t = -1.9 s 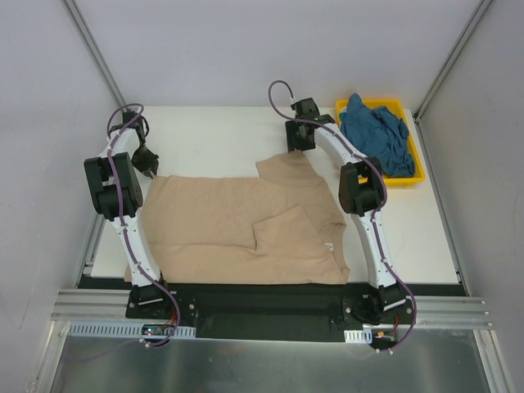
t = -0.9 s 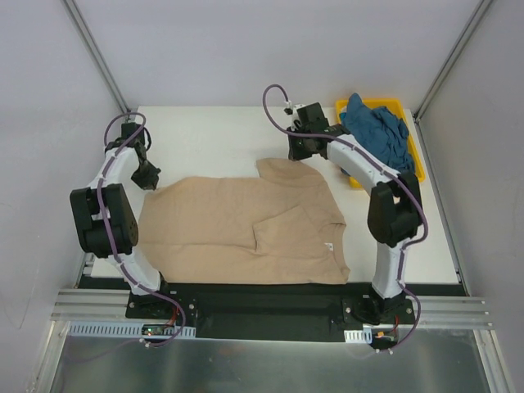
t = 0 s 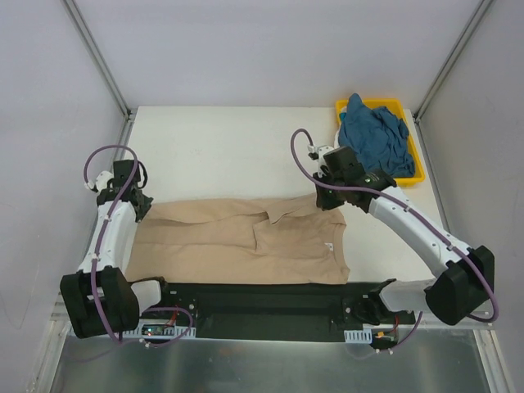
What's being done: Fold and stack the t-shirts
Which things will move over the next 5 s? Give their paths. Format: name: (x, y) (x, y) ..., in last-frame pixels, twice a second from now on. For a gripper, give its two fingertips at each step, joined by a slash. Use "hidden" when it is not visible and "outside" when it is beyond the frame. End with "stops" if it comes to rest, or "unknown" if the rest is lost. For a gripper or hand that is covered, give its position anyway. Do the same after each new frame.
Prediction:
robot's left gripper: (141, 213)/(142, 212) (133, 211)/(133, 211) (133, 219)/(133, 219) (132, 226)/(132, 226) (130, 221)/(131, 220) (126, 245)/(140, 220) (156, 223)/(173, 199) (164, 240)/(182, 218) stops
robot's right gripper: (319, 203)/(319, 203) (326, 210)/(326, 210) (329, 229)/(329, 229) (325, 243)/(325, 243) (329, 246)/(329, 246) (317, 265)/(334, 257) (291, 242)/(313, 235) (275, 233)/(296, 228) (277, 241)/(295, 236) (284, 239)/(285, 239) (267, 263)/(280, 257)

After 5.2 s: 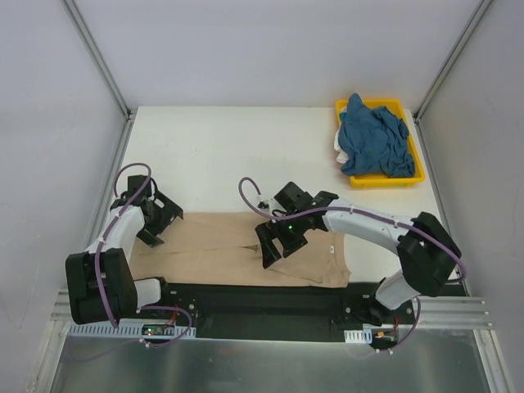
tan t-shirt: (239, 249) (239, 248) (243, 233) (240, 212) (263, 199) (264, 198) (264, 198) (264, 198) (264, 198) (264, 198) (267, 206)
robot's left gripper: (163, 240)/(181, 218) (179, 231)/(199, 211) (191, 242)/(211, 224) (215, 231)/(236, 215) (264, 225)/(286, 215) (267, 221)/(290, 212) (228, 241)/(252, 232) (222, 268)/(238, 262) (223, 271)/(229, 268) (226, 270)/(226, 269) (226, 279)/(227, 279)
robot's right gripper: (264, 266)/(283, 256) (285, 262)/(308, 260) (287, 230)/(310, 237) (273, 172)/(294, 179) (261, 141)/(278, 147) (279, 115)/(301, 112) (275, 197)/(298, 192) (281, 262)/(303, 250) (281, 288)/(302, 272) (292, 284)/(299, 279) (289, 293)/(289, 293)

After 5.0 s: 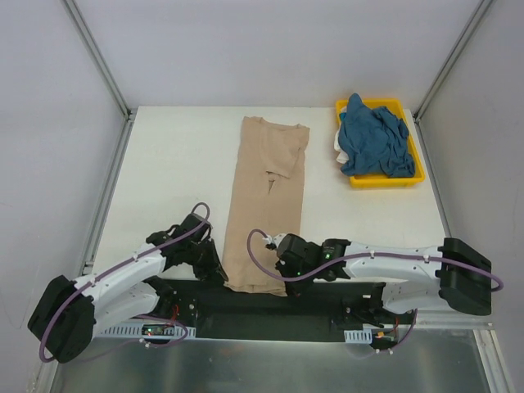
tan t-shirt: (267, 206) (269, 196) (269, 180) (269, 177) (269, 175) (269, 174) (269, 174) (269, 175) (268, 181) (264, 192) (264, 192)
robot's left gripper: (227, 278)/(227, 278) (238, 247)/(239, 246) (238, 204)/(238, 204) (242, 183)/(242, 182) (243, 178)/(244, 177) (236, 181)/(252, 174) (241, 188)/(263, 178) (240, 221)/(261, 209) (236, 233)/(256, 220) (232, 238)/(252, 226) (216, 246)/(234, 236)
robot's right gripper: (288, 293)/(288, 293) (295, 262)/(295, 262) (297, 216)/(297, 216) (299, 195)/(299, 195) (300, 189)/(300, 189) (294, 188)/(306, 187) (281, 199)/(303, 200) (271, 220)/(290, 223) (275, 229)/(295, 232) (294, 232)/(317, 232) (296, 237)/(320, 239)

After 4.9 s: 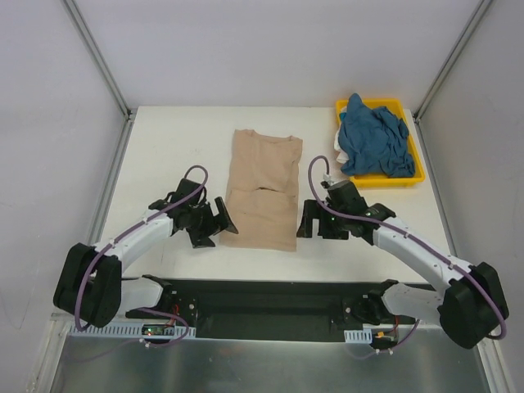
tan t-shirt: (264, 192) (264, 192) (263, 192) (262, 197) (267, 208) (270, 205) (271, 204) (272, 197) stops
robot's left gripper: (216, 244)/(237, 232) (222, 246)/(227, 243) (227, 244)/(228, 243) (224, 248)/(225, 248) (223, 227)/(224, 227) (225, 207)/(226, 207) (239, 178)/(240, 178) (252, 157)/(253, 156) (258, 158)/(267, 154) (254, 160)/(274, 153) (251, 190)/(271, 183)
robot's right gripper: (298, 235)/(322, 236) (285, 249)/(305, 248) (288, 251)/(293, 250) (287, 251)/(287, 251) (285, 247)/(285, 247) (295, 235)/(296, 235) (308, 210)/(308, 210) (313, 191)/(313, 191) (312, 185)/(324, 192) (300, 186)/(318, 190) (288, 181)/(306, 187)

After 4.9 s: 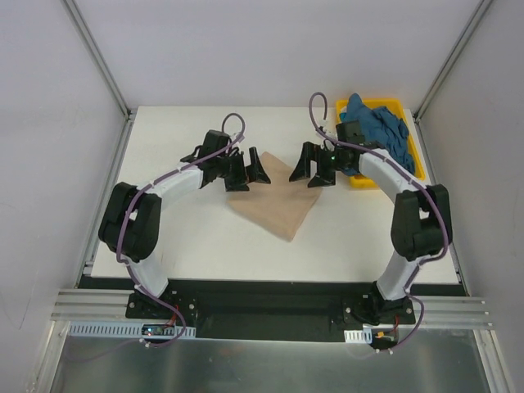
tan t-shirt: (274, 196) (276, 196) (275, 209) (275, 209) (275, 209) (275, 209) (275, 209) (266, 203) (227, 194) (199, 173) (189, 147)
robot's left gripper: (251, 187)/(271, 180) (250, 200)/(270, 192) (253, 221)/(275, 216) (252, 182)/(272, 175) (247, 191)/(266, 182) (237, 180)/(258, 174) (239, 203)/(250, 199) (237, 196)/(238, 196) (195, 187)/(196, 187) (176, 159)/(177, 158) (161, 135)/(162, 135)
robot's right gripper: (290, 180)/(308, 185) (288, 184)/(305, 188) (292, 180)/(309, 179) (286, 203)/(302, 206) (286, 214)/(302, 220) (307, 191)/(330, 189) (334, 200)/(362, 199) (337, 202)/(365, 201) (339, 202)/(368, 201) (340, 203)/(368, 203) (350, 198)/(380, 199)

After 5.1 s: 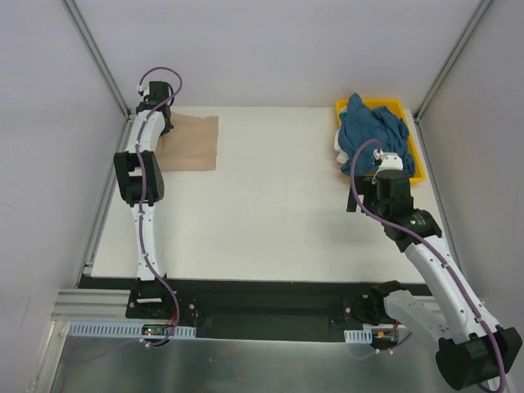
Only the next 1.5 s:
tan t-shirt: (187, 143) (170, 140) stops
robot's left gripper: (158, 134)/(159, 134) (140, 130)/(142, 129) (139, 132)/(163, 122) (195, 152)/(222, 144)

